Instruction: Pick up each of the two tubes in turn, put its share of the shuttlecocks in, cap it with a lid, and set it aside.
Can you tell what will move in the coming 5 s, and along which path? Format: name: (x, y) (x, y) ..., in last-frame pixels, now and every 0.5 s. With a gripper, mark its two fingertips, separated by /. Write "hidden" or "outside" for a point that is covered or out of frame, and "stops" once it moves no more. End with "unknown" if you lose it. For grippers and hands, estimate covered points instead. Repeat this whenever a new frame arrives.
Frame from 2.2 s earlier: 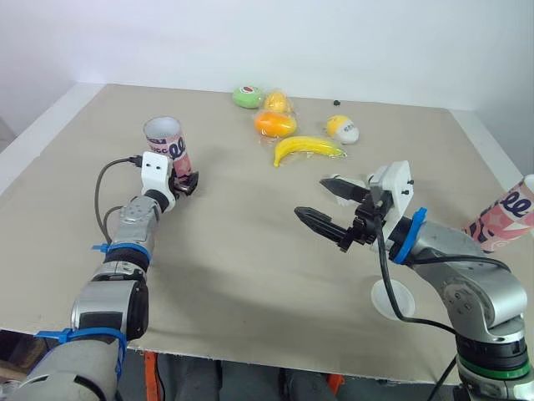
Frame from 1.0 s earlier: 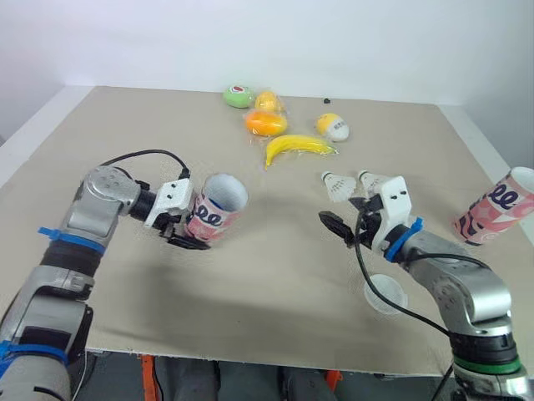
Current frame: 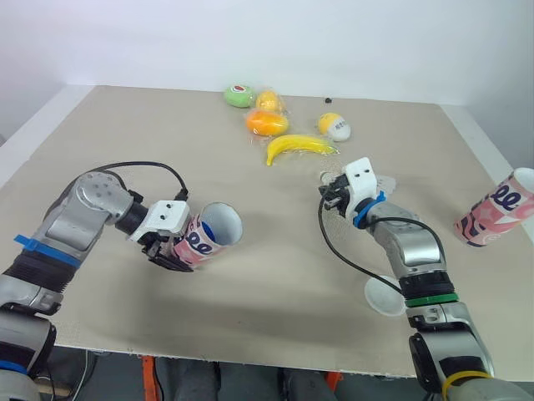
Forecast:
pink patterned tube: (205, 236) (209, 237) (215, 236) (220, 235) (224, 236) (225, 237) (225, 237) (225, 237) (228, 237) stops
white feather shuttlecock: (336, 185) (300, 160) (255, 210) hidden hidden hidden hidden hidden hidden hidden hidden
white feather shuttlecock: hidden (405, 228) hidden hidden (416, 231) (416, 231) (416, 231) (410, 229) (313, 208) (273, 211) (253, 222)
white feather shuttlecock: (377, 184) hidden (386, 189) hidden (396, 193) (396, 193) (398, 193) (398, 193) hidden hidden hidden
round white plastic lid: (386, 296) (392, 299) (393, 297) (398, 301) (401, 303) (402, 303) (403, 304) (404, 304) (406, 305) stops
left gripper: (194, 271)/(194, 241) (198, 273)/(197, 243) (204, 271)/(204, 241) (208, 271)/(208, 241) (211, 272)/(211, 242) (212, 273)/(213, 243) (213, 274)/(213, 244) (214, 274)/(214, 244) (216, 275)/(216, 245) stops
right gripper: (320, 189)/(335, 180) (301, 176)/(314, 171) (270, 223)/(279, 213) (292, 224)/(297, 206) (360, 236)/(373, 219) (399, 250)/(421, 236) (393, 247)/(419, 236) (400, 243)/(413, 239) (315, 224)/(328, 214) (318, 217)/(338, 203) (349, 215)/(376, 197)

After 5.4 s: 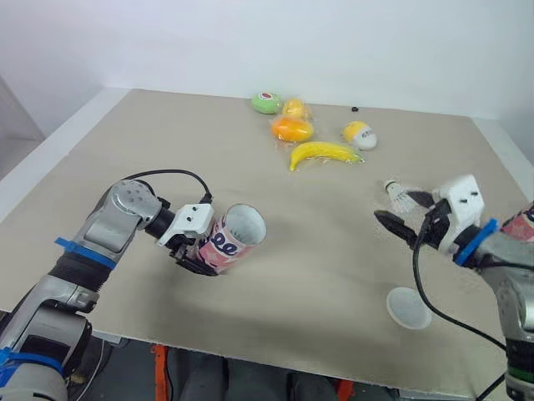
pink patterned tube: (230, 237) (230, 237) (230, 237) (230, 237) (231, 237) (231, 237) (231, 237) (229, 236) (234, 235) (254, 230) (285, 239)
white feather shuttlecock: (402, 195) (402, 195) (398, 190) (377, 178) (311, 202) (245, 226) (241, 228) (242, 228) hidden (263, 221) (286, 226)
left gripper: (219, 275)/(218, 245) (219, 275)/(218, 245) (218, 275)/(218, 245) (218, 275)/(218, 245) (219, 274)/(218, 244) (219, 274)/(219, 244) (220, 273)/(219, 244) (218, 273)/(218, 243) (225, 272)/(224, 242) (250, 269)/(247, 239) (292, 281)/(287, 251)
right gripper: (374, 212)/(406, 192) (382, 207)/(413, 195) (377, 199)/(401, 190) (371, 189)/(380, 183) (320, 213)/(322, 195) (270, 238)/(263, 206) (255, 223)/(251, 195) (235, 229)/(233, 224) (247, 225)/(246, 220) (313, 194)/(311, 186) (384, 265)/(377, 241)

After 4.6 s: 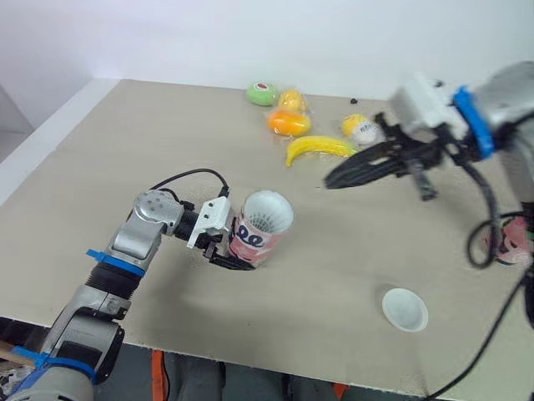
pink patterned tube: (259, 229) (291, 241) (292, 251) (294, 251) (296, 251) (297, 248) (298, 246) (299, 245) (300, 245) (299, 244) (295, 243)
white feather shuttlecock: (263, 221) (292, 227) (294, 238) (295, 239) (297, 238) (299, 236) (301, 233) hidden hidden hidden hidden
round white plastic lid: (405, 309) (401, 302) (402, 302) (401, 299) (387, 282) (355, 253) (323, 223) (309, 216) (307, 223) (306, 226) (300, 224)
left gripper: (255, 268)/(252, 239) (301, 284)/(295, 254) (299, 291)/(295, 261) (301, 291)/(297, 261) (301, 290)/(297, 260) (301, 287)/(298, 258) (300, 284)/(299, 256) stops
right gripper: (326, 187)/(325, 180) (399, 285)/(390, 256) (399, 294)/(394, 267) (394, 292)/(391, 274) (379, 268)/(378, 263) (345, 238)/(343, 233) (311, 208)/(308, 203) (296, 201)/(293, 195) (295, 208)/(291, 202) (293, 216)/(288, 206) (290, 223)/(278, 200)

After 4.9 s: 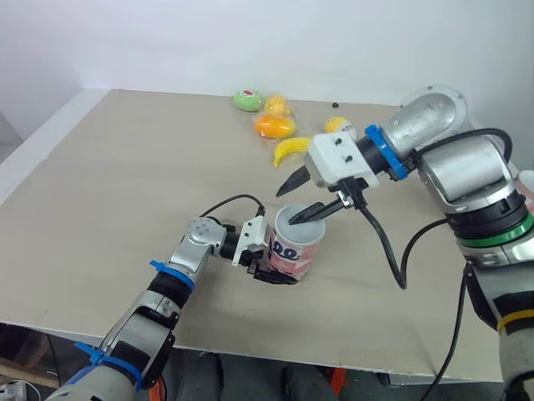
pink patterned tube: (295, 243) (296, 243) (295, 242) (295, 242) (294, 243) (293, 245) (293, 245) (293, 245) (333, 206) (445, 184) (439, 192)
round white plastic lid: (300, 224) (300, 223) (298, 223) (298, 223) (297, 224) (296, 225) (296, 225) (296, 225) (345, 183) (467, 157) (462, 166)
left gripper: (298, 282)/(297, 253) (298, 282)/(297, 253) (297, 282)/(296, 253) (298, 281)/(297, 253) (286, 279)/(285, 248) (251, 274)/(254, 238) (223, 261)/(226, 216) (229, 277)/(231, 231) (258, 253)/(259, 208) (292, 226)/(287, 187) (290, 223)/(282, 187)
right gripper: (289, 222)/(276, 196) (293, 227)/(288, 216) (290, 230)/(287, 225) (313, 226)/(307, 202) (339, 236)/(335, 186) (322, 277)/(330, 236) (299, 277)/(304, 235) (276, 268)/(286, 231) (312, 222)/(327, 196) (420, 183)/(450, 171) (406, 204)/(442, 189)

